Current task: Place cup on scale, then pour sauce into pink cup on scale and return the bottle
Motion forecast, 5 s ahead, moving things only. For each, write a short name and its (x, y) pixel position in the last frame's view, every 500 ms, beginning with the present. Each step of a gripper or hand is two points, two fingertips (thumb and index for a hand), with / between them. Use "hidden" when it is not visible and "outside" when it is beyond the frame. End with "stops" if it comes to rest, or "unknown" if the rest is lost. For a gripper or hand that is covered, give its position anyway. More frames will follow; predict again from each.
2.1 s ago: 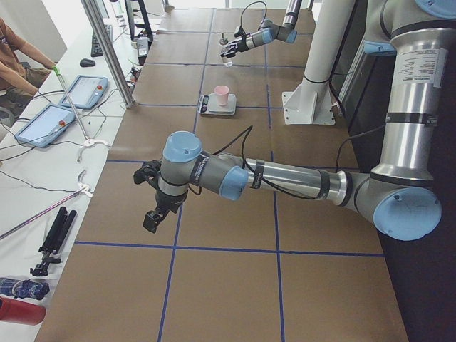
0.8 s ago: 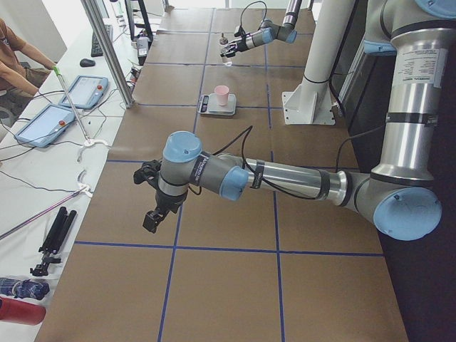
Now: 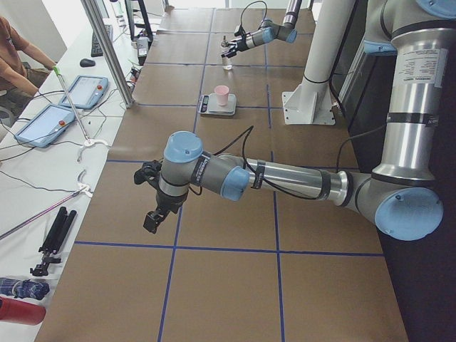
human hand on the right: (56, 66)/(56, 70) (56, 66)/(56, 70) (55, 66)/(56, 70) (55, 66)/(56, 70) (53, 67)/(51, 73) (48, 72)/(44, 79) (45, 77)/(41, 85) (42, 83)/(39, 90) stops
robot's left gripper: (154, 231)/(174, 213) (153, 230)/(173, 212) (153, 229)/(173, 211) (153, 228)/(173, 211) (157, 228)/(177, 210) (157, 228)/(177, 211) (157, 226)/(177, 209) (158, 222)/(178, 205) (164, 224)/(183, 206) (189, 249)/(205, 227) (201, 265)/(214, 241)
robot's right gripper: (223, 56)/(226, 48) (227, 58)/(229, 50) (236, 58)/(237, 50) (244, 51)/(244, 42) (246, 36)/(246, 27) (240, 22)/(240, 13) (227, 13)/(227, 3) (218, 6)/outside (224, 4)/outside (230, 0)/outside (233, 3)/outside

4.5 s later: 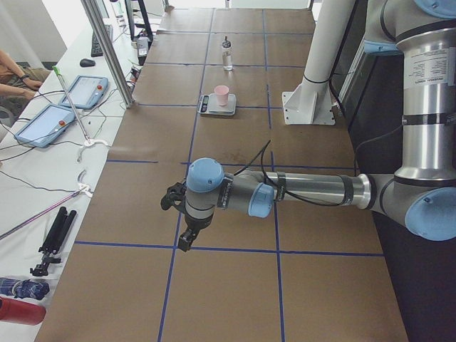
robot's left gripper: (190, 250)/(205, 229) (201, 265)/(214, 242) (205, 265)/(216, 241) (205, 265)/(216, 240) (205, 264)/(216, 240) (204, 264)/(215, 240) (203, 263)/(214, 238) (198, 258)/(206, 233) (199, 256)/(207, 231) (199, 255)/(205, 230) (200, 255)/(203, 229)
robot's right gripper: (230, 0)/outside (233, 3)/outside (231, 3)/outside (229, 1)/outside (228, 3)/outside (225, 3)/outside (223, 6)/(222, 0) stops

